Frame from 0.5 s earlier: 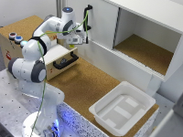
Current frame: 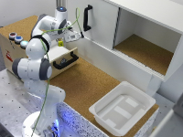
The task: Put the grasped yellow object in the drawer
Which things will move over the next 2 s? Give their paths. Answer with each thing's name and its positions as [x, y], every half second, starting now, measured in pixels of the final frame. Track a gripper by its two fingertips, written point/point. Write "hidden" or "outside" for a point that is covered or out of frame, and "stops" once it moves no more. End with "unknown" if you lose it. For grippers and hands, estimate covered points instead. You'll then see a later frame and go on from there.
small yellow block: [60, 43] [57, 46] [54, 48] hidden hidden
gripper: [63, 40]/[59, 41] [57, 42]/[54, 43] [56, 45]/[53, 47] [55, 49]/[53, 50] [54, 48]/[52, 49]

